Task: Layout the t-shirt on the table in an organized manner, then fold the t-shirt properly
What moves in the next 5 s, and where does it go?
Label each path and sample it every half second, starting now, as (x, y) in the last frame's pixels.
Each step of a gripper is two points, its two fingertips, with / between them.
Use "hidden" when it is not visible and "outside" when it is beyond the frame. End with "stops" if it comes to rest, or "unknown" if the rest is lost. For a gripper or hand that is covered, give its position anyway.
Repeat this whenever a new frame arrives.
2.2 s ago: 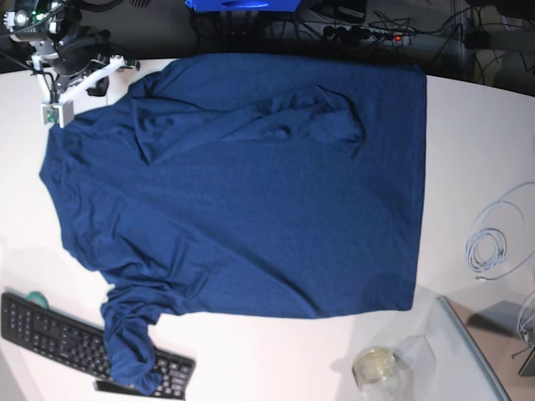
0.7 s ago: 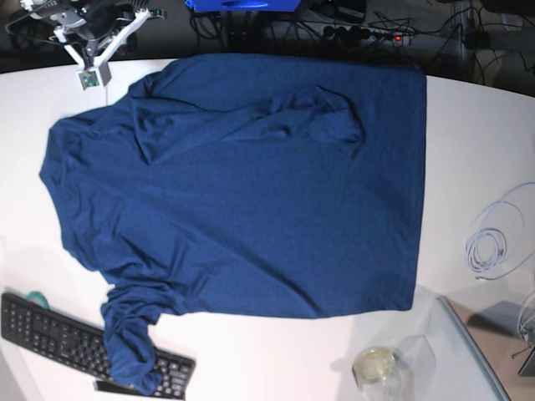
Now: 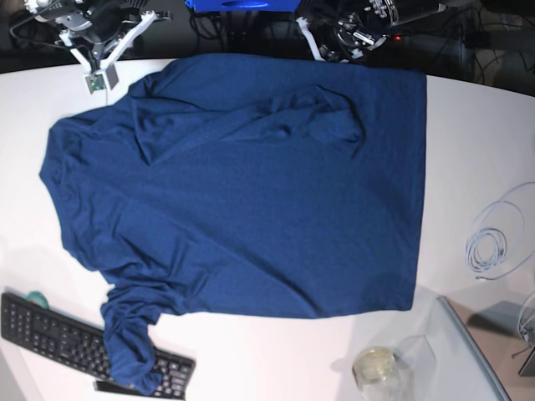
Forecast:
robot's left gripper: (304, 47)/(304, 47) outside (303, 6)/(303, 5) stops
robot's right gripper: (137, 59)/(137, 59) (138, 51)/(135, 51) (140, 37)/(137, 37) (144, 30)/(141, 31) (152, 22)/(149, 23) (148, 22)/(145, 23) (136, 27)/(133, 28) (141, 28)/(138, 29) (142, 22)/(139, 24) outside/(165, 2) outside

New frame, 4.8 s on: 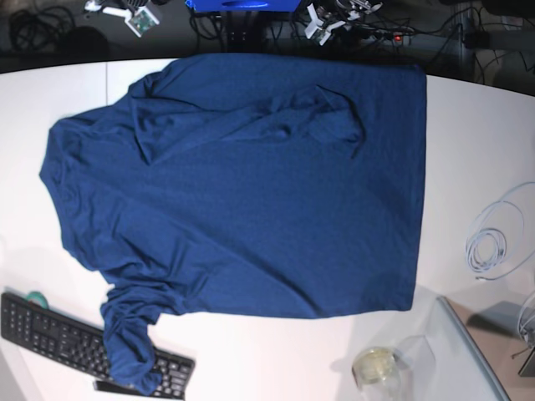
robot's left gripper: (302, 7)/(302, 7) (303, 7)/(302, 7) (303, 7)/(302, 7) (303, 7)/(303, 7) (303, 7)/(303, 7) (303, 7)/(303, 7) (303, 7)/(303, 7) (304, 8)/(304, 8) (302, 1)/(302, 1) outside (389, 4)/(388, 4)
robot's right gripper: (171, 1)/(168, 3) outside outside outside outside (169, 1)/(166, 3) (178, 2)/(177, 2) (161, 17)/(160, 17) (157, 66)/(157, 66) (156, 75)/(156, 75) (169, 103)/(169, 103)

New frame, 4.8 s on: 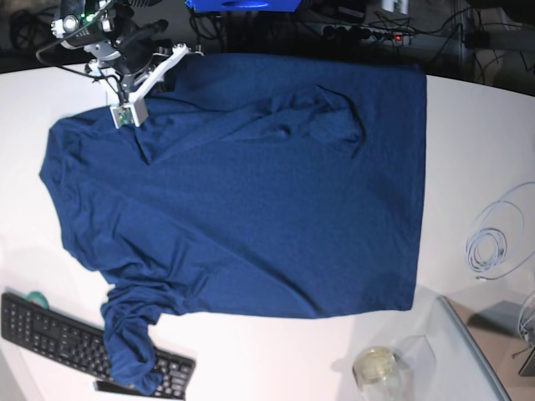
blue long-sleeved t-shirt: (242, 191) (242, 191) (242, 191) (242, 191) (242, 191) (242, 191) (242, 191) (242, 192) (240, 195) (228, 208) (221, 213)
robot's left gripper: (367, 0)/(367, 0) (416, 33)/(416, 33) (422, 67)/(422, 67) (410, 111)/(410, 111) (407, 127)/(407, 127) (432, 131)/(432, 131) (435, 170)/(435, 170) (403, 181)/(403, 181) (382, 189)/(381, 189) (356, 226)/(356, 226) (411, 188)/(411, 188)
robot's right gripper: (169, 93)/(169, 93) (179, 107)/(165, 109) (197, 175)/(154, 183) (75, 197)/(40, 171) (95, 187)/(63, 161) (35, 179)/(20, 148) (29, 188)/(11, 161) (39, 197)/(37, 195) (63, 186)/(63, 186) (38, 205)/(38, 205) (66, 220)/(53, 210)

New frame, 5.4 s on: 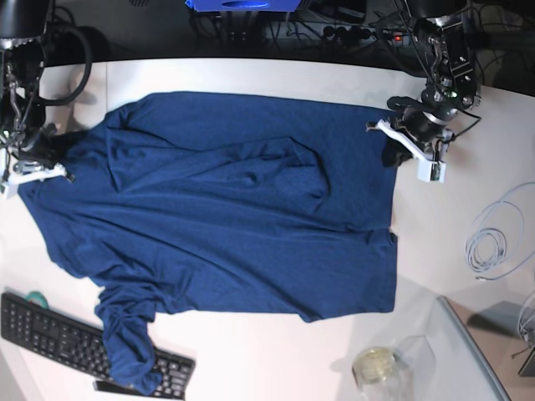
blue long-sleeved t-shirt: (221, 212) (221, 210) (222, 207) (222, 207) (222, 207) (221, 207) (220, 203) (219, 201) (215, 197) (211, 191) (211, 189)
robot's left gripper: (385, 164)/(385, 164) (391, 134)/(391, 134) (404, 145)/(404, 145) (418, 145)/(418, 145) (417, 145)/(417, 145) (414, 137)/(414, 137) (412, 138)/(412, 138) (386, 145)/(386, 145) (378, 137)/(377, 136) (380, 137)/(380, 137) (377, 151)/(377, 151)
robot's right gripper: (49, 179)/(43, 174) (49, 160)/(42, 154) (78, 147)/(65, 129) (78, 150)/(67, 131) (70, 148)/(61, 128) (65, 142)/(64, 142) (67, 116)/(67, 115) (57, 109)/(57, 109) (49, 108)/(48, 108) (49, 95)/(44, 84) (12, 146)/(12, 146)

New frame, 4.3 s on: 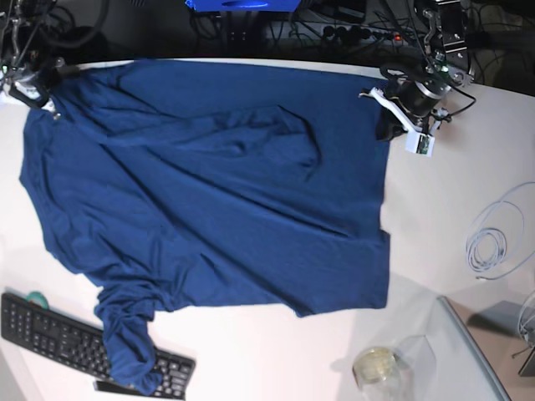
robot's left gripper: (380, 137)/(379, 137) (396, 146)/(396, 146) (359, 135)/(359, 135) (398, 139)/(398, 139) (371, 164)/(371, 164) (395, 176)/(395, 176) (397, 174)/(397, 174) (438, 116)/(438, 116) (347, 183)/(337, 177) (317, 194)/(297, 178) (299, 165)/(279, 146)
robot's right gripper: (41, 92)/(41, 92) (38, 115)/(31, 97) (15, 148)/(15, 148) (43, 164)/(43, 164) (26, 165)/(26, 164) (29, 162)/(29, 161) (29, 162)/(28, 162) (59, 133)/(59, 132) (69, 136)/(69, 135) (69, 131)/(69, 131) (69, 131)/(69, 131)

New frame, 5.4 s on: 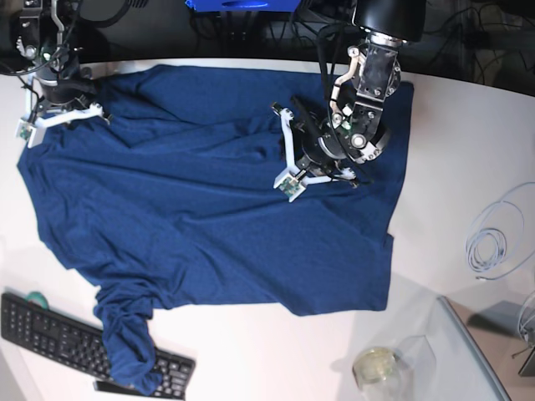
robot's left gripper: (294, 159)/(286, 152) (293, 178)/(292, 178) (358, 157)/(357, 157) (393, 145)/(393, 145) (392, 127)/(391, 127) (386, 120)/(385, 120) (388, 135)/(387, 135) (415, 141)/(385, 137) (410, 102)/(385, 100) (425, 115)/(401, 114) (429, 127)/(428, 127)
robot's right gripper: (69, 131)/(69, 130) (70, 130)/(69, 130) (69, 132)/(69, 132) (70, 136)/(70, 136) (59, 123)/(59, 122) (60, 118)/(60, 118) (62, 124)/(62, 123) (57, 134)/(57, 134) (56, 128)/(56, 128) stops

